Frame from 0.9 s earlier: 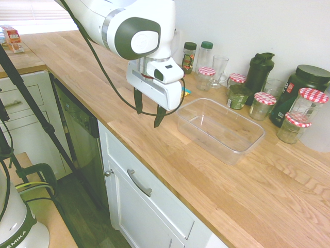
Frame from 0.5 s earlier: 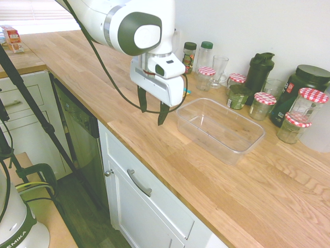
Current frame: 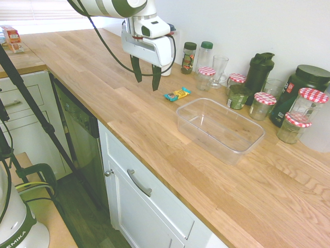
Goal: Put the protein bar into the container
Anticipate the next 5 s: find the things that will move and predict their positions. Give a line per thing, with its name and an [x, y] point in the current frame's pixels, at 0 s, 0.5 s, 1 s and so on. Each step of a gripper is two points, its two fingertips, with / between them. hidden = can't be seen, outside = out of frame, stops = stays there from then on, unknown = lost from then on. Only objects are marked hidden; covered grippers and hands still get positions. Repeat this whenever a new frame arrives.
yellow and teal protein bar: [177, 94] [177, 94] [177, 94] [177, 94] [177, 94] [177, 94] [177, 94] [177, 94] [180, 93] [188, 98] [199, 104]
gripper: [155, 88]/[141, 80] [159, 88]/[147, 80] [165, 94]/[154, 86] [168, 96]/[157, 88] [170, 96]/[159, 89] [171, 100]/[159, 93] [174, 100]/[162, 93] [175, 98]/[167, 94] [174, 96]/[170, 94] [171, 79]/[166, 77] [185, 88]/[180, 84]

